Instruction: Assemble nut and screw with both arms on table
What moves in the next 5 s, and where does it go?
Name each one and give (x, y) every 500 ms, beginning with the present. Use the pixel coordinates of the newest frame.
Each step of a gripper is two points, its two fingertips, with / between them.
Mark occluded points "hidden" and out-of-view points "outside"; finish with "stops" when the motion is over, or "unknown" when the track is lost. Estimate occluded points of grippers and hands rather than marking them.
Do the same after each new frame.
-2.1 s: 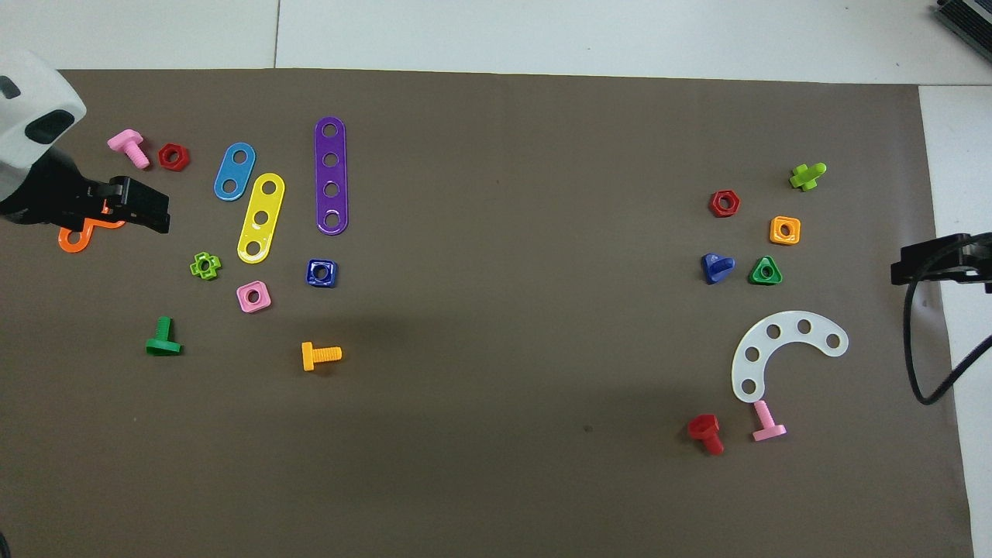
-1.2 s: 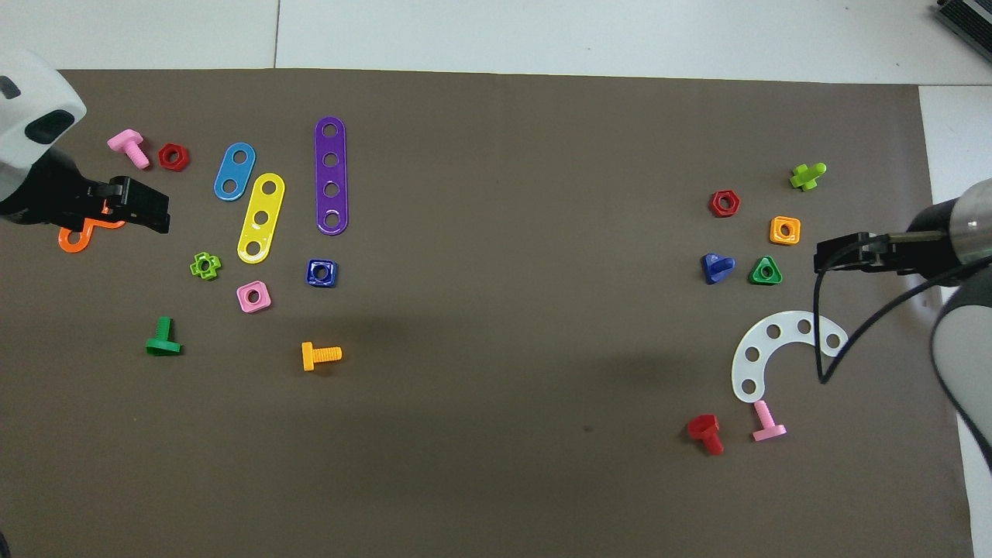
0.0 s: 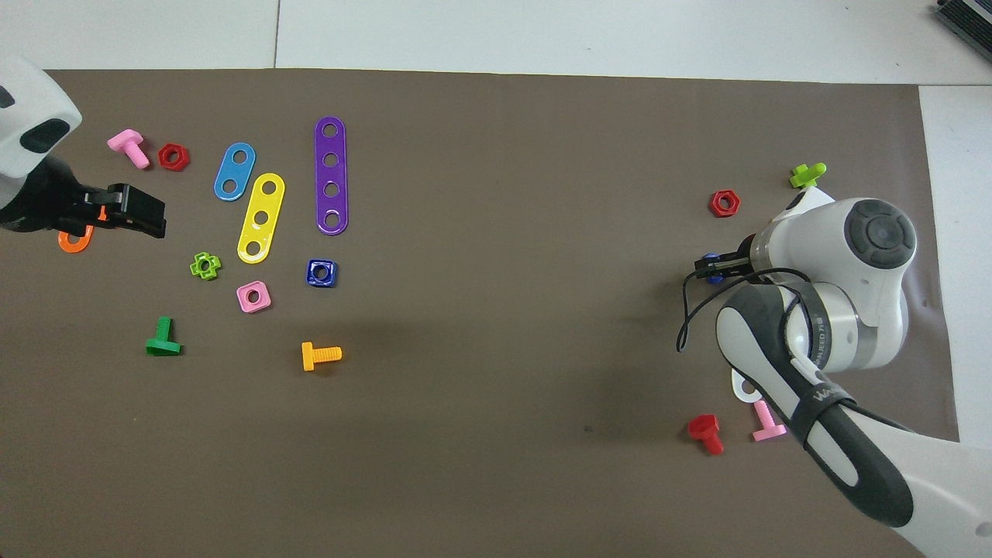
blue triangular-head screw: (716, 268) (716, 268) (716, 268) (716, 268) (700, 260) (616, 230) (518, 246) hidden (484, 250) stops
blue square nut: (321, 273) (321, 273) (321, 273) (321, 273) (321, 273) (321, 273) (321, 273) (321, 272) (330, 261) (386, 234) (476, 234)
robot's left gripper: (157, 226)/(80, 225) (241, 214)/(181, 214) (295, 230)/(246, 229) (333, 254)/(293, 249) (334, 266)/(296, 260) (340, 273)/(303, 266) (343, 279)/(306, 272) (334, 280)/(308, 274) (330, 268)/(305, 262) (401, 243)/(373, 238) (479, 240)/(450, 236)
robot's right gripper: (744, 264)/(704, 269) (734, 258)/(701, 262) (733, 261)/(703, 265) (727, 262)/(707, 265) (724, 255)/(713, 256) (620, 224)/(607, 224) (507, 243)/(496, 241) (493, 247)/(473, 243) (563, 210)/(507, 192) (760, 182)/(691, 164) (914, 247)/(836, 235)

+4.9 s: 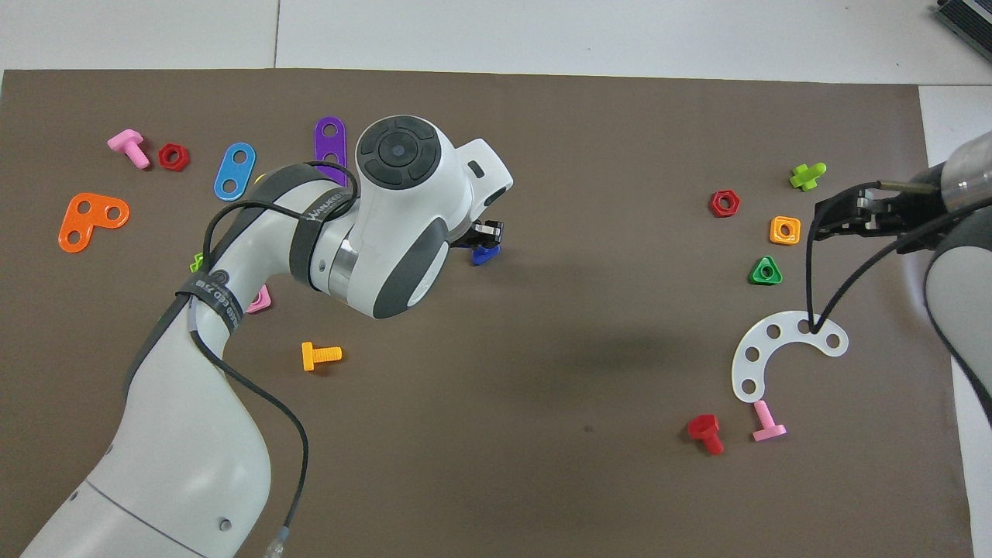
robot's left gripper: (472, 240)/(444, 236) (491, 244)/(463, 240) (495, 246)/(468, 242) (500, 252)/(473, 249) (498, 253)/(471, 249) (498, 251)/(471, 248) (497, 253)/(470, 250) (510, 252)/(458, 246) (473, 222)/(417, 220) (335, 175)/(278, 176) (226, 177)/(164, 179)
robot's right gripper: (894, 242)/(816, 230) (979, 255)/(896, 242) outside/(926, 259) (986, 278)/(897, 263) (979, 272)/(891, 257) (979, 273)/(891, 257) (978, 273)/(890, 258) (978, 273)/(890, 258) (973, 274)/(887, 258) stops

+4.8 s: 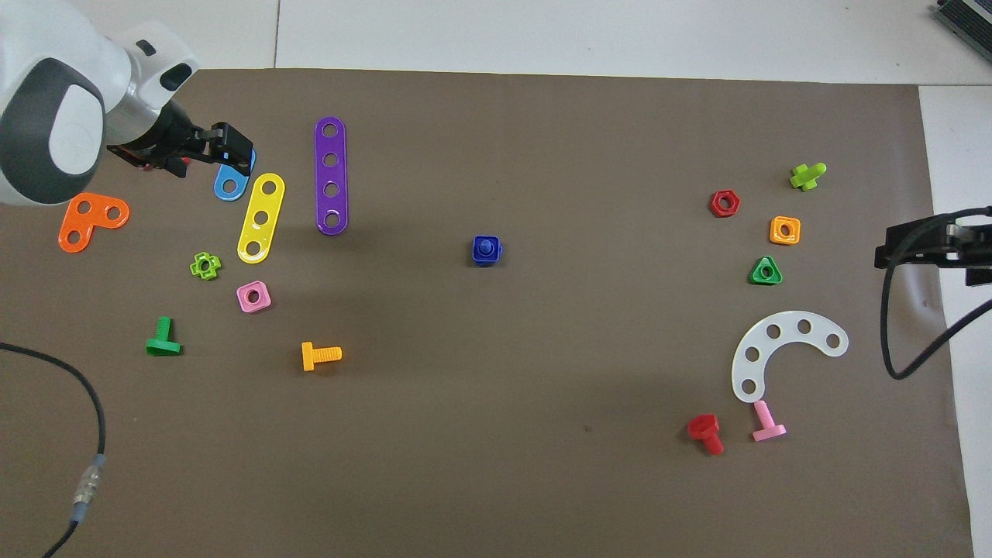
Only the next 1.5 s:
robot's left gripper: (243, 166)/(182, 168) (204, 207)/(137, 210) (160, 239)/(77, 241) (157, 242)/(71, 242)

